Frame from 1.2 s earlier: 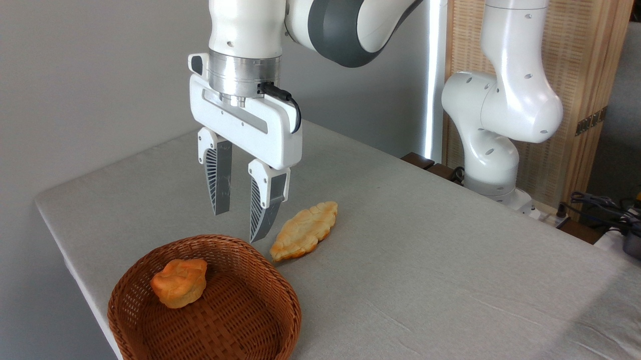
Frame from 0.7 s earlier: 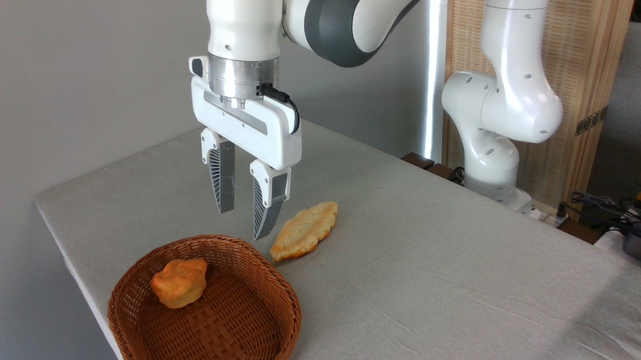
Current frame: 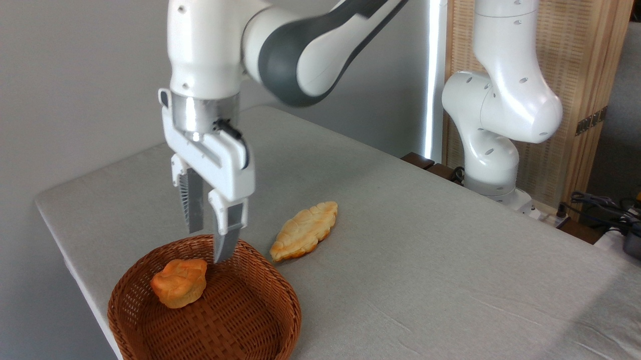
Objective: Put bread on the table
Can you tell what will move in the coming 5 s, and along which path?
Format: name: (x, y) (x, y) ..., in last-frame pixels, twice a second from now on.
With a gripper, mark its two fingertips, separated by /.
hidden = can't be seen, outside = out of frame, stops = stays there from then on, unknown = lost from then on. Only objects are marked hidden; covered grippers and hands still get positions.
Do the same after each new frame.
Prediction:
round orange bread roll: (179, 282) (179, 282) (179, 282) (179, 282) (179, 282) (179, 282) (184, 274) (205, 252) (270, 235) (306, 248) (324, 262)
robot gripper: (194, 231)/(219, 261) (185, 241)/(208, 272) (175, 252)/(197, 283) (165, 262)/(186, 294) (168, 265)/(188, 297) (170, 269)/(185, 295) (176, 264)/(187, 280) (198, 239)/(212, 255) (261, 225)/(280, 239) (293, 240)/(316, 254) (291, 239)/(324, 263)

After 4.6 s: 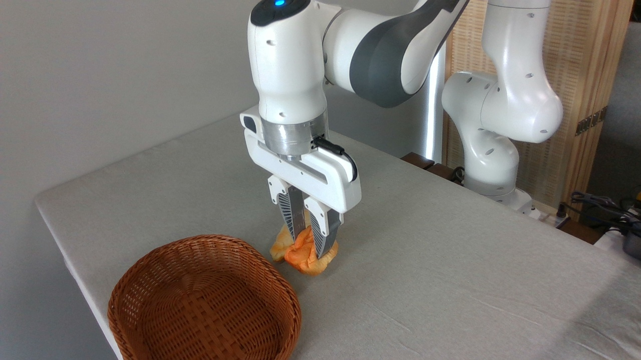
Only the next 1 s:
round orange bread roll: (311, 250) (327, 265) (327, 265)
robot gripper: (298, 243)/(322, 257) (289, 238)/(324, 264) (237, 217)/(268, 245)

